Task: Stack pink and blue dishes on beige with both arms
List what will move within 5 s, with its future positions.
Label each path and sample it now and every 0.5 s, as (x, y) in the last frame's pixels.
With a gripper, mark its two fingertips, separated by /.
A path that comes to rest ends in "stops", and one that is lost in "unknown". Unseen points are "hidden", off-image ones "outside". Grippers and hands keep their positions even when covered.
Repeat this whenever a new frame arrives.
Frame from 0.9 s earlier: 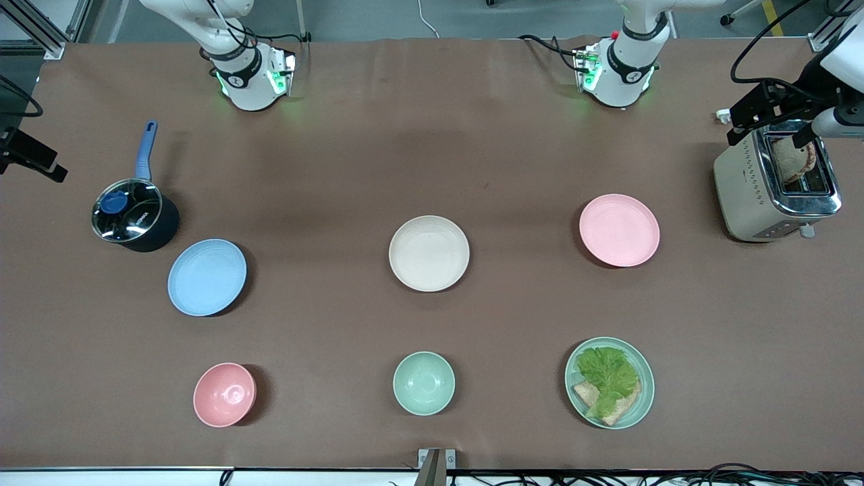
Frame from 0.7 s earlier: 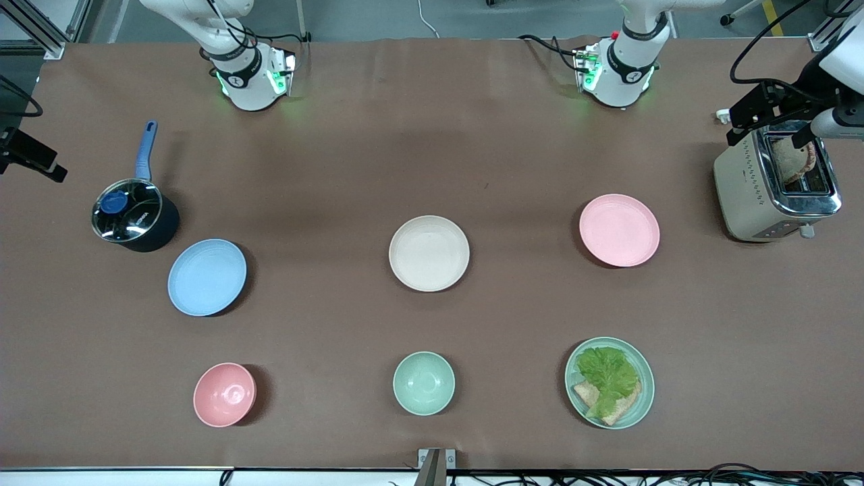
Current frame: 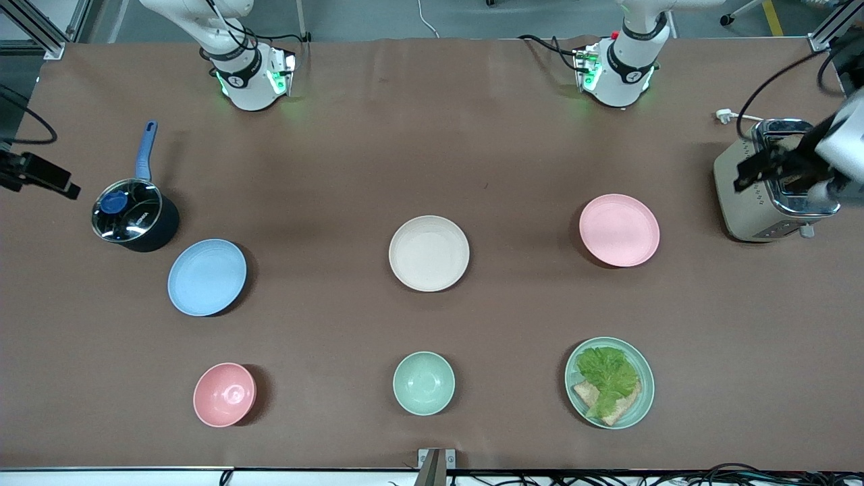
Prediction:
pink plate: (620, 229) (620, 229) (620, 229) (620, 229) (621, 234) (600, 241) (514, 248) (445, 248) (431, 248) stops
blue plate: (207, 277) (207, 277) (207, 277) (207, 277) (207, 277) (203, 276) (186, 275) (182, 273) (243, 260) (336, 252) (398, 253)
robot's left gripper: (738, 186)/(792, 188) (671, 230)/(709, 235) (649, 234)/(678, 237) (649, 233)/(668, 237) (652, 236)/(653, 237) (653, 243)/(654, 244) (552, 241)/(554, 241) (480, 243)/(481, 243) (463, 241)/(465, 241) (457, 249)/(480, 247) (556, 237)/(597, 236)
robot's right gripper: (22, 185)/(74, 193) (58, 240)/(96, 247) (129, 264)/(154, 266) (158, 270)/(175, 269) (173, 270)/(184, 271) (180, 272)/(181, 272) (160, 267)/(161, 267) (147, 261)/(148, 261) (200, 245)/(201, 246) (300, 235)/(301, 235) (366, 237)/(367, 237)

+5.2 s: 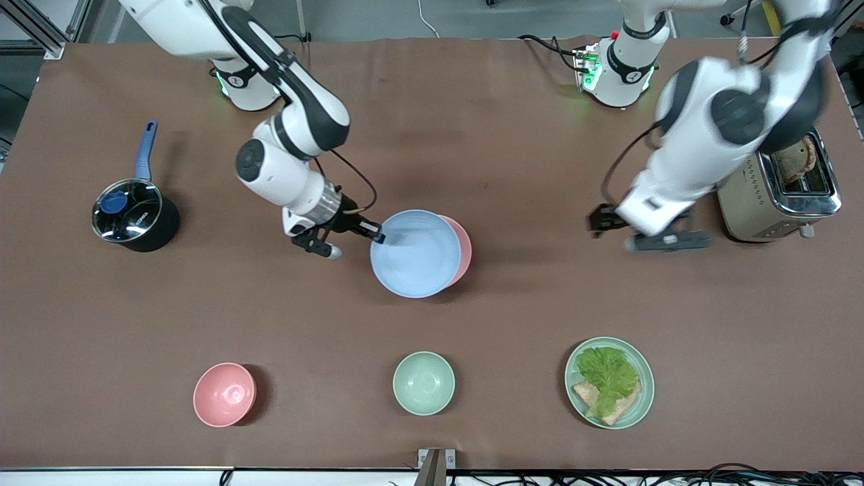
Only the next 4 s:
robot's left gripper: (601, 234)/(645, 232) (726, 184)/(787, 183) (774, 120)/(841, 117) (783, 139)/(848, 137) (788, 140)/(852, 137) (788, 140)/(852, 137) (770, 141)/(834, 140) (762, 146)/(824, 147) (758, 151)/(819, 151)
robot's right gripper: (381, 239)/(382, 239) (396, 236)/(398, 237) (391, 233)/(396, 235) (345, 237)/(372, 245) (187, 229)/(228, 241) (31, 197)/(83, 207) outside/(54, 183) (5, 178)/(62, 183) (4, 180)/(60, 186)

